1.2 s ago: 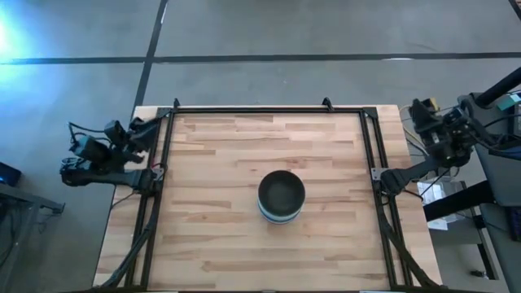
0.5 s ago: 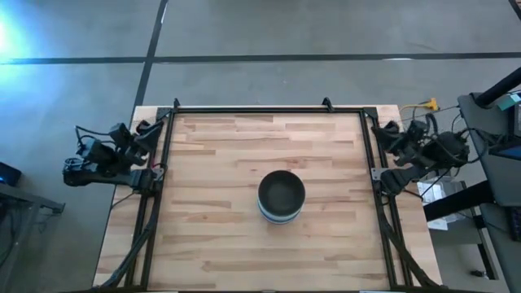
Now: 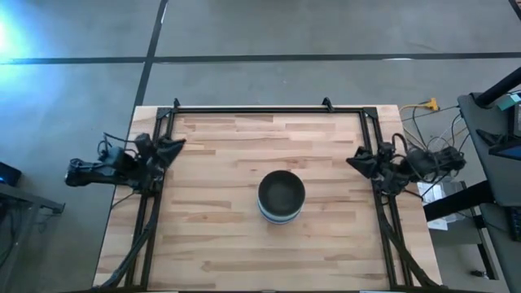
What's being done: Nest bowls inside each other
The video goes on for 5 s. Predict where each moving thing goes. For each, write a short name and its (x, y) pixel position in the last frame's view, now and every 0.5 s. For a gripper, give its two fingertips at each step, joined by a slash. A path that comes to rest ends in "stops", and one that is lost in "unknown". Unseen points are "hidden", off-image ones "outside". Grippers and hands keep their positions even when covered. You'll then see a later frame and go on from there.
robot's left gripper: (189, 141)/(188, 145) (207, 167)/(206, 170) (210, 175)/(210, 180) stops
robot's right gripper: (348, 160)/(347, 159) (340, 162)/(339, 162) (330, 172)/(330, 171) stops

